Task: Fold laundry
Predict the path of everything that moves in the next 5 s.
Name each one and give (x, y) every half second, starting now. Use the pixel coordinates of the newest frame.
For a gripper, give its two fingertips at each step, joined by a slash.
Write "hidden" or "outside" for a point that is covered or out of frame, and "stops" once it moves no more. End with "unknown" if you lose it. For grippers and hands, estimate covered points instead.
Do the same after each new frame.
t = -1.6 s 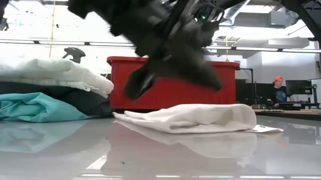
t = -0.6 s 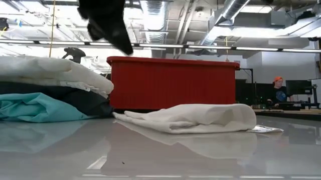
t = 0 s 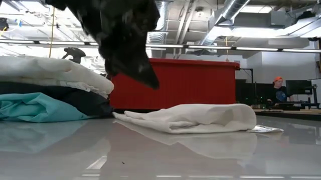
white pants: (197, 119) (201, 119) (205, 118) (208, 118) (208, 118) (208, 118) (208, 118) (208, 118) (219, 111) (227, 110) (227, 110)
robot's left gripper: (157, 88)/(157, 88) (161, 128)/(161, 128) (223, 119)/(223, 119) (202, 79)/(202, 79) (178, 87)/(178, 87) (173, 96)/(173, 96) (172, 99)/(172, 99) (172, 98)/(172, 98) (172, 98)/(172, 98) (165, 118)/(165, 118) (174, 118)/(174, 118)
robot's right gripper: outside outside outside (289, 4)/(269, 21) (255, 78)/(239, 80) (233, 106)/(225, 102) (238, 119)/(231, 114) (239, 120)/(236, 118) (234, 103)/(233, 103) (221, 85)/(221, 85) (218, 84)/(218, 84)

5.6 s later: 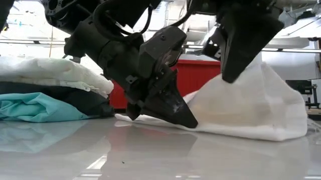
white pants: (235, 109) (235, 116) (235, 118) (235, 118) (235, 118) (235, 118) (235, 118) (235, 118) (232, 118) (228, 118) (224, 117)
robot's left gripper: (191, 130)/(191, 130) (194, 126)/(194, 126) (197, 123)/(197, 123) (218, 105)/(218, 105) (178, 86)/(178, 86) (179, 90)/(178, 92) (180, 97)/(177, 102) (193, 97)/(189, 104) (207, 106)/(205, 117) (195, 115)/(194, 118) (180, 98)/(180, 98)
robot's right gripper: (229, 79)/(229, 79) (232, 78)/(224, 83) (248, 75)/(238, 80) (250, 108)/(245, 109) (244, 115)/(240, 115) (241, 114)/(237, 114) (241, 114)/(237, 114) (240, 114)/(236, 114) (240, 114)/(236, 114) (241, 114)/(237, 114) (243, 115)/(239, 115)

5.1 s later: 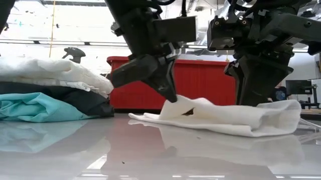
white pants: (224, 117) (207, 118) (196, 118) (193, 118) (190, 118) (190, 118) (189, 118) (188, 119) stops
robot's left gripper: (175, 100)/(175, 100) (156, 107)/(156, 107) (137, 117)/(137, 117) (111, 82)/(105, 83) (116, 108)/(112, 113) (120, 114)/(115, 119) (115, 114)/(115, 114) (102, 93)/(102, 93) (91, 98)/(89, 99) (139, 81)/(137, 81) (161, 124)/(161, 126)
robot's right gripper: (243, 115)/(239, 115) (243, 115)/(239, 115) (245, 133)/(241, 132) (244, 133)/(240, 132) (245, 134)/(241, 133) (246, 135)/(242, 134) (246, 135)/(242, 134) (246, 135)/(242, 134) (246, 135)/(242, 134) (246, 135)/(241, 134) (248, 127)/(242, 127)

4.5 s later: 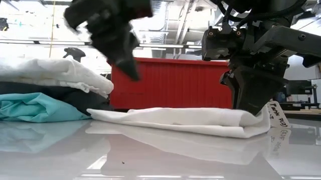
white pants: (186, 121) (188, 121) (198, 120) (199, 121) (205, 122) (207, 122) (207, 122) (207, 122) (207, 122) (207, 121) (208, 120)
robot's left gripper: (139, 81)/(137, 81) (161, 124)/(161, 126) (171, 120)/(172, 122) (172, 119)/(173, 121) (173, 118)/(174, 120) (180, 47)/(183, 43) (145, 75)/(147, 70) (113, 105)/(119, 103) (111, 122)/(120, 121) (116, 122)/(118, 121) (133, 98)/(133, 98)
robot's right gripper: (246, 135)/(241, 134) (248, 127)/(242, 127) (231, 73)/(221, 78) (225, 110)/(217, 111) (276, 103)/(263, 106) (275, 57)/(268, 61) (263, 74)/(258, 85) (262, 78)/(257, 89) (261, 79)/(255, 89) (261, 79)/(255, 89) (250, 48)/(244, 64)

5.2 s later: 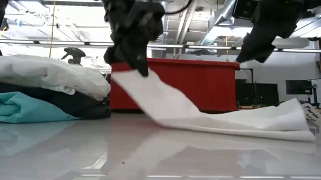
white pants: (212, 114) (194, 106) (194, 106) (194, 106) (195, 106) (197, 106) (203, 105) (209, 104) (206, 104) (201, 104) (214, 105)
robot's left gripper: (145, 77)/(145, 77) (149, 58)/(149, 58) (150, 57)/(150, 57) (151, 59)/(151, 59) (153, 58)/(154, 58) (157, 57)/(157, 57) (161, 54)/(161, 54) (177, 36)/(177, 36) (172, 58)/(172, 58) (170, 59)/(170, 59) (189, 46)/(189, 46)
robot's right gripper: (244, 48)/(239, 61) (208, 71)/(208, 71) (189, 113)/(189, 113) (183, 83)/(183, 83) (169, 108)/(169, 108) (173, 105)/(173, 105) (214, 44)/(214, 44) (243, 32)/(243, 32) (200, 94)/(200, 94) (187, 117)/(187, 117) (222, 67)/(222, 67)

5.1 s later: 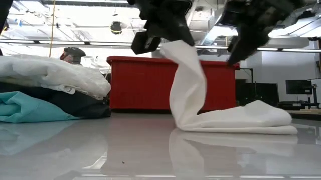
white pants: (218, 105) (227, 106) (227, 106) (206, 107) (186, 106) (188, 104) (202, 102) (204, 101) (210, 105) (213, 111) (213, 118)
robot's left gripper: (191, 47)/(191, 47) (192, 48)/(192, 48) (189, 51)/(189, 51) (169, 65)/(169, 65) (153, 71)/(153, 71) (176, 49)/(176, 49) (180, 44)/(180, 44) (193, 56)/(193, 56) (213, 64)/(213, 64) (224, 65)/(226, 64) (226, 64)/(242, 41)
robot's right gripper: (229, 64)/(229, 65) (268, 90)/(268, 91) (288, 113)/(287, 113) (247, 121)/(247, 121) (218, 100)/(218, 100) (251, 111)/(250, 111) (252, 129)/(252, 129) (245, 127)/(245, 127) (245, 127)/(245, 126) (245, 127)/(244, 127) (251, 128)/(249, 128)

